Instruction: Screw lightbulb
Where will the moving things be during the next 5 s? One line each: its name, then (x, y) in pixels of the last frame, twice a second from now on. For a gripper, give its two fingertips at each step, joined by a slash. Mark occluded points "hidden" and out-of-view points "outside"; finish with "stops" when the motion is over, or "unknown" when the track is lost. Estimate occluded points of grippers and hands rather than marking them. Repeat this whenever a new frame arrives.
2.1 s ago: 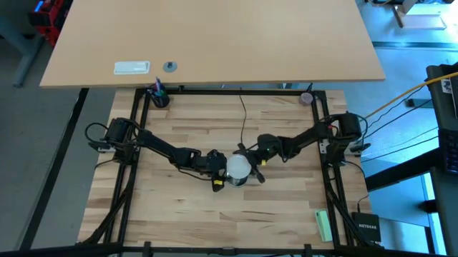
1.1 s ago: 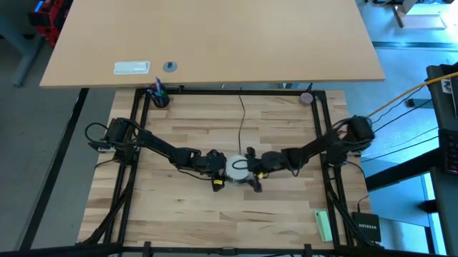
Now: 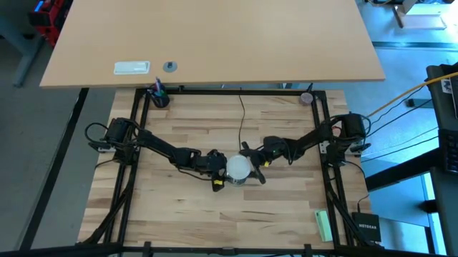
robot's right gripper: (237, 177)/(232, 166) (234, 173)/(232, 166) (234, 167)/(235, 160) (245, 179)/(243, 162) (248, 163)/(246, 151) (244, 171)/(240, 159) (237, 177)/(232, 169) (230, 176)/(229, 169) (232, 169)/(233, 163) (242, 178)/(241, 161) (250, 171)/(247, 158)

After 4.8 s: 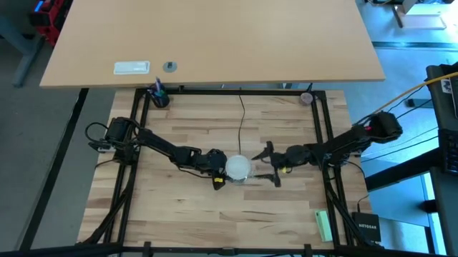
robot's right gripper: (254, 174)/(252, 159) (242, 178)/(236, 167) (237, 174)/(233, 168) (233, 171)/(232, 165) (239, 177)/(236, 161) (250, 173)/(246, 155) (255, 167)/(254, 151) (251, 164)/(251, 149) (241, 176)/(235, 164) (235, 174)/(232, 169) (231, 169)/(231, 162)

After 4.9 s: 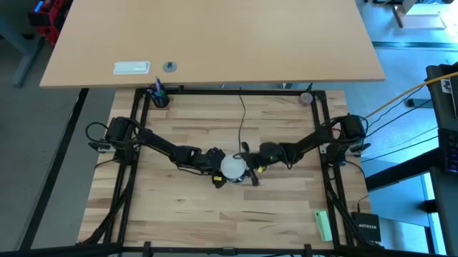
robot's right gripper: (231, 171)/(230, 165) (231, 168)/(232, 161) (245, 174)/(244, 157) (251, 164)/(251, 148) (250, 166)/(248, 151) (238, 176)/(232, 164) (236, 173)/(233, 168) (233, 170)/(232, 164) (235, 166)/(236, 160) (243, 172)/(244, 156) (242, 171)/(240, 156)

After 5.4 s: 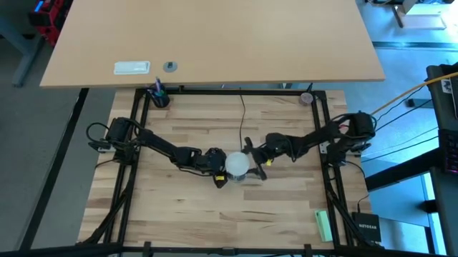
robot's left gripper: (226, 167)/(230, 176) (226, 166)/(230, 175) (226, 164)/(231, 173) (226, 164)/(231, 173) (227, 162)/(230, 173) (221, 171)/(224, 182) (230, 162)/(233, 173) (232, 159)/(235, 170) (234, 160)/(237, 171) (236, 157)/(239, 168) (236, 153)/(240, 164)
robot's right gripper: (238, 173)/(233, 160) (236, 170)/(233, 163) (235, 163)/(237, 157) (237, 168)/(240, 153) (250, 173)/(251, 154) (248, 167)/(251, 150) (248, 169)/(251, 152) (240, 171)/(243, 154) (240, 172)/(245, 156) (238, 170)/(244, 155) (235, 172)/(241, 157)

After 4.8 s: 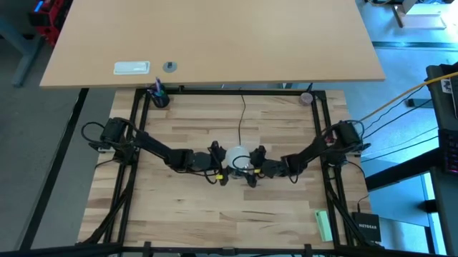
white light bulb: (238, 159) (235, 158) (234, 157) (237, 162) (236, 161) (237, 156) (236, 162) (234, 168) (233, 170) (232, 167) (232, 163)
round lamp socket with cord: (238, 170) (235, 170) (235, 170) (235, 172) (236, 172) (236, 169) (234, 174) (232, 178) (232, 181) (232, 178) (233, 175)
robot's left gripper: (237, 155)/(240, 166) (237, 153)/(241, 164) (236, 155)/(239, 162) (239, 168)/(238, 174) (239, 161)/(239, 167) (240, 155)/(242, 160) (241, 155)/(242, 160) (239, 176)/(237, 182) (239, 171)/(236, 182) (224, 164)/(225, 175) (224, 166)/(228, 176)
robot's right gripper: (237, 171)/(243, 156) (230, 172)/(237, 157) (231, 171)/(237, 157) (230, 175)/(236, 159) (230, 173)/(235, 157) (227, 167)/(235, 152) (230, 161)/(233, 155) (227, 188)/(226, 180) (227, 186)/(226, 178) (226, 178)/(227, 170) (226, 176)/(228, 168)

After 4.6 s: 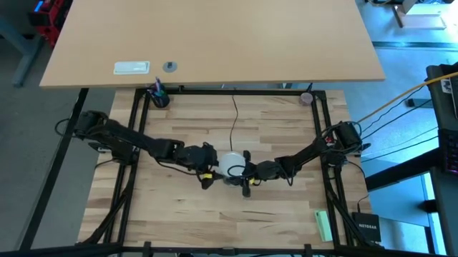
white light bulb: (232, 166) (233, 162) (233, 159) (234, 160) (238, 177) (235, 172) (235, 160) (236, 162) (236, 174) (236, 183) (234, 180)
round lamp socket with cord: (233, 177) (233, 174) (234, 171) (235, 173) (234, 190) (233, 185) (234, 173) (235, 175) (234, 185) (232, 193) (232, 190)
robot's left gripper: (222, 167)/(224, 177) (226, 166)/(231, 176) (232, 154)/(239, 164) (236, 156)/(239, 162) (239, 184)/(236, 191) (231, 175)/(228, 188) (222, 157)/(231, 168) (232, 150)/(240, 160) (239, 159)/(241, 166) (240, 187)/(237, 193) (232, 177)/(227, 191)
robot's right gripper: (226, 178)/(227, 170) (226, 174)/(228, 167) (226, 172)/(228, 165) (226, 172)/(228, 164) (229, 196)/(226, 187) (225, 188)/(224, 180) (225, 167)/(228, 160) (225, 167)/(228, 160) (225, 172)/(227, 164) (226, 197)/(223, 188) (224, 192)/(222, 183)

